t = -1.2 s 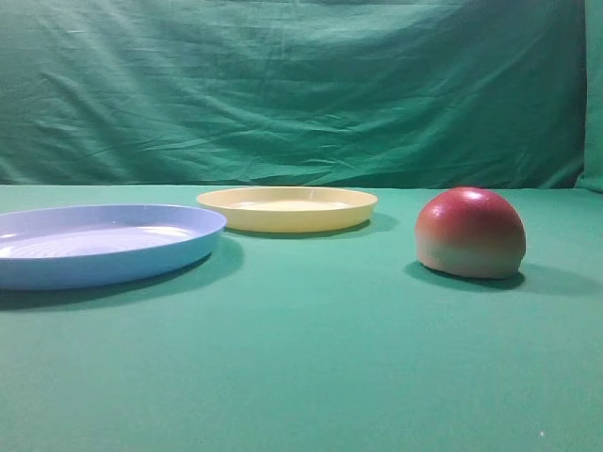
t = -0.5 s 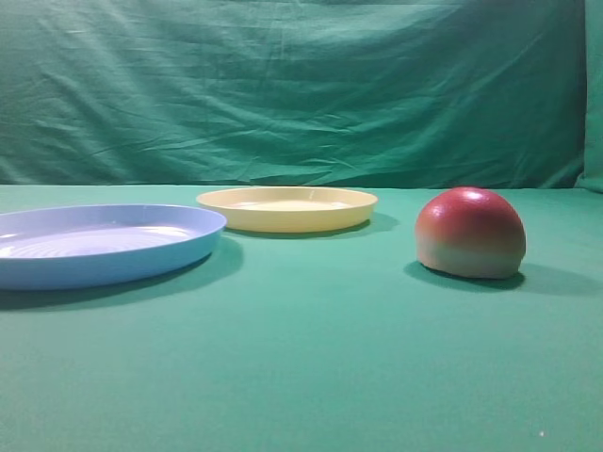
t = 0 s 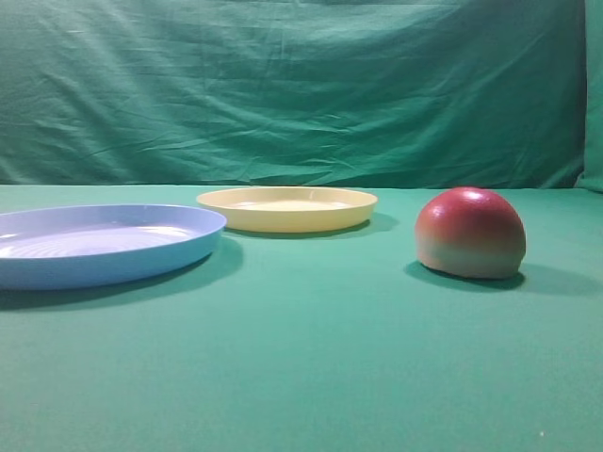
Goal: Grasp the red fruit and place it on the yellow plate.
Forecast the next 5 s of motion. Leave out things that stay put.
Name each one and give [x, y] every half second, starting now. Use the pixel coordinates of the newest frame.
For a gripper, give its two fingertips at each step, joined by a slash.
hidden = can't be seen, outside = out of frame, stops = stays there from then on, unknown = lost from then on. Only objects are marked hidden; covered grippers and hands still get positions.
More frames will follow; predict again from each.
red fruit: [470, 233] [470, 233] [470, 233] [470, 233] [470, 233] [470, 233] [470, 233] [475, 233] [422, 152] [347, 111] [293, 175]
black robot gripper: outside outside outside outside outside [517, 89]/[601, 90] [465, 163]/[544, 163] [438, 243]/[516, 227] [388, 177]/[452, 160] [320, 129]/[370, 116] [263, 160]/[316, 151]

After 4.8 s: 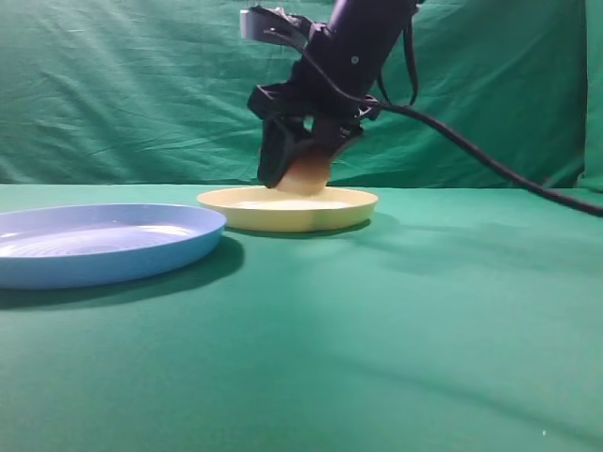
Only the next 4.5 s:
red fruit: [297, 168] [285, 191] stops
black robot gripper: [269, 184]/[318, 172] [252, 113]/[314, 107] outside outside outside outside outside outside outside outside

